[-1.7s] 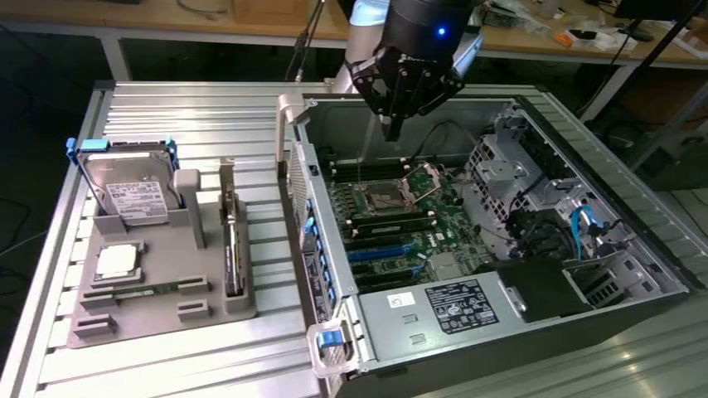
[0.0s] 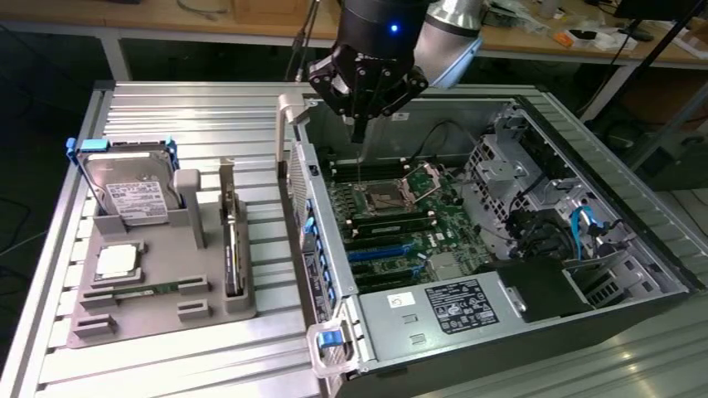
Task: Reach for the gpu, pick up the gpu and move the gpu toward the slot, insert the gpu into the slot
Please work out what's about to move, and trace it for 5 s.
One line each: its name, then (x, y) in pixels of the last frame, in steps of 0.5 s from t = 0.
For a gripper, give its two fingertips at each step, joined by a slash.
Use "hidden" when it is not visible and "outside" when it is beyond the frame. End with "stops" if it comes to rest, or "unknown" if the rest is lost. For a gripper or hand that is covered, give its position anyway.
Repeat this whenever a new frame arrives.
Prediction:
gripper: (355, 135)/(354, 135) (345, 135)/(344, 135) (334, 136)/(334, 136) (324, 136)/(323, 136) (312, 137)/(311, 137) (300, 138)/(299, 138) (288, 138)/(288, 138) (275, 139)/(275, 139) (263, 140)/(263, 140) (251, 140)/(251, 140) (238, 141)/(237, 141)

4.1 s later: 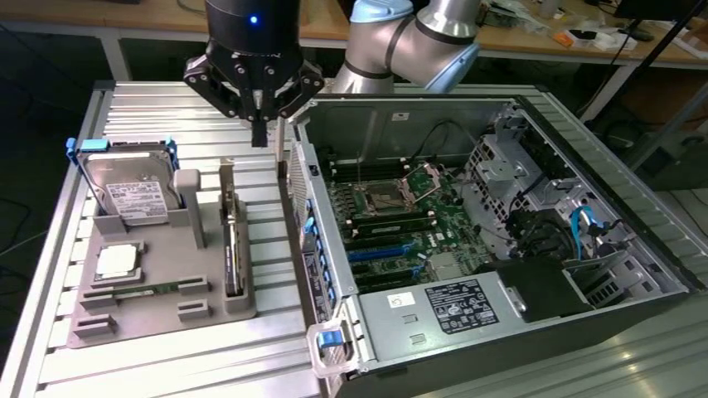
gripper: (261, 140)/(260, 140) (249, 140)/(248, 140) (235, 141)/(234, 141) (218, 142)/(218, 142) (209, 142)/(209, 142) (209, 142)/(209, 142) (211, 143)/(208, 143) (223, 142)/(195, 142) (231, 141)/(186, 142) (233, 145)/(184, 147) (234, 150)/(185, 155)

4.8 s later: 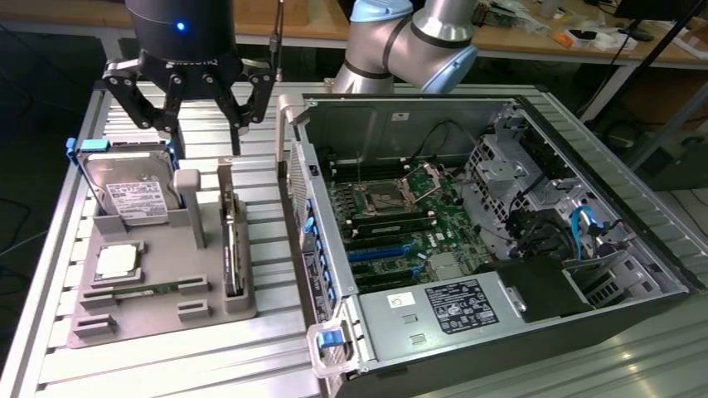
gripper: (234, 148)/(185, 152) (234, 154)/(186, 159) (235, 160)/(188, 165) (235, 165)/(189, 171) (236, 172)/(190, 178) (236, 177)/(191, 184) (237, 184)/(192, 190) (238, 192)/(194, 199) (239, 199)/(195, 206) (239, 204)/(196, 209) (240, 209)/(197, 214)

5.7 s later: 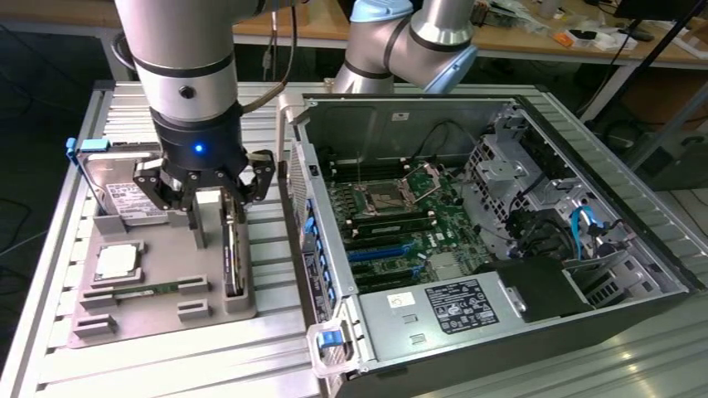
gripper: (241, 215)/(199, 220) (241, 221)/(200, 225) (242, 224)/(200, 228) (246, 227)/(205, 231) (248, 229)/(208, 233) (249, 233)/(209, 237) stops

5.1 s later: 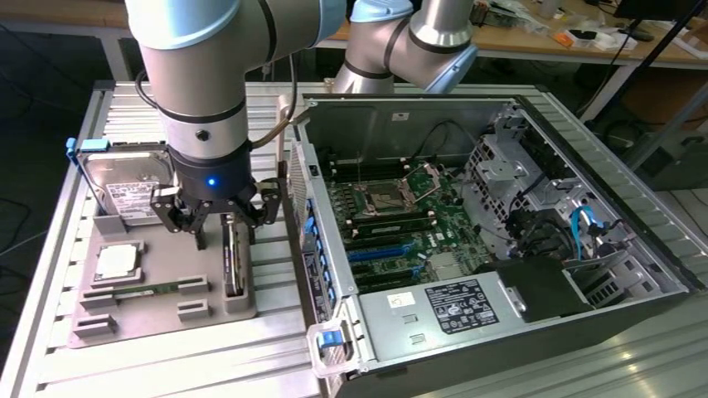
graphics card: (231, 237) (231, 237) (231, 237) (231, 237) (231, 237) (231, 237) (231, 236) (229, 232) (227, 227) (224, 216) (222, 205)
gripper: (252, 236)/(207, 241) (249, 237)/(210, 241) (243, 239)/(216, 241) (240, 239)/(220, 241) (237, 240)/(223, 241) (236, 240)/(223, 241) (236, 240)/(223, 241) (236, 239)/(223, 241) (235, 228)/(221, 229) (233, 216)/(219, 217) (232, 205)/(216, 206)

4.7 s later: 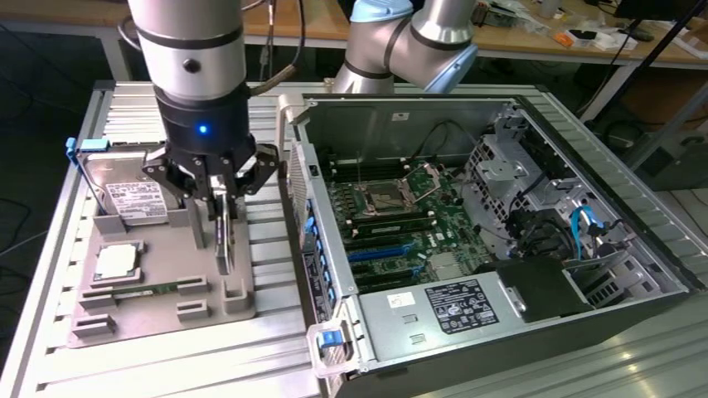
graphics card: (223, 212) (221, 200) (219, 186) (217, 172) (215, 157) (219, 151) (225, 146) (237, 145) (249, 144) (258, 140) (263, 137)
gripper: (232, 212)/(218, 213) (230, 197)/(215, 199) (229, 183)/(212, 185) (227, 170)/(210, 171) (224, 155)/(207, 155) (223, 143)/(205, 144) (233, 142)/(215, 143) (247, 141)/(229, 142) (258, 141)/(241, 141) (265, 139)/(247, 139) (270, 134)/(253, 134)

